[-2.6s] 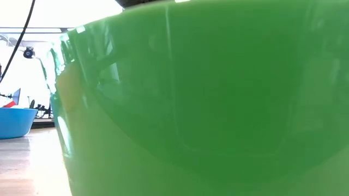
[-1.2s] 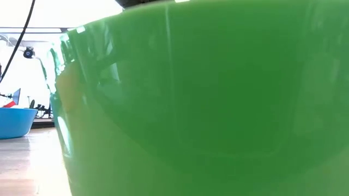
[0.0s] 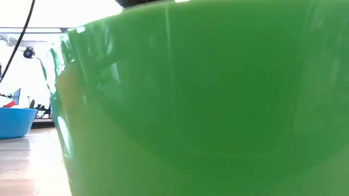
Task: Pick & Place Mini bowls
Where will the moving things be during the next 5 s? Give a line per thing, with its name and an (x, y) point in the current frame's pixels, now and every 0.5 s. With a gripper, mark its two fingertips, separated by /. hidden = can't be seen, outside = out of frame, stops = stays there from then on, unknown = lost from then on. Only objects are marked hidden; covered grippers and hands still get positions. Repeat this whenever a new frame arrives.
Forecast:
black robot gripper: (150, 121)/(142, 119) (150, 121)/(142, 119) (150, 120)/(142, 118) (139, 109)/(131, 107) (123, 95)/(115, 94) (105, 99)/(97, 98) (93, 115)/(86, 113) (90, 124)/(85, 122) (105, 120)/(100, 118) (121, 117)/(115, 115) (134, 115)/(128, 113)

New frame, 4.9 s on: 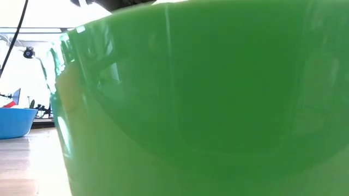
black robot gripper: (134, 114)/(128, 113) (135, 118)/(129, 116) (136, 121)/(130, 119) (136, 122)/(131, 120) (137, 122)/(132, 120) (139, 121)/(134, 119) (142, 122)/(136, 120) stops

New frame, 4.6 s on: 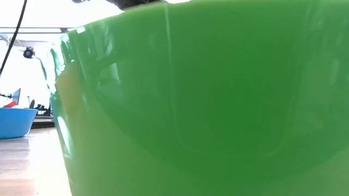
small blue bowl: (8, 123) (8, 123) (8, 123) (8, 123) (8, 123) (8, 123) (8, 123) (8, 123) (8, 123) (15, 124) (31, 121)
black robot gripper: (143, 122)/(136, 120) (143, 122)/(136, 120) (143, 122)/(136, 120) (141, 118)/(133, 116) (138, 108)/(130, 106) (126, 93)/(117, 93) (106, 87)/(97, 87) (68, 96)/(60, 96) (33, 106)/(27, 105) (33, 125)/(23, 118) (38, 123)/(35, 119)

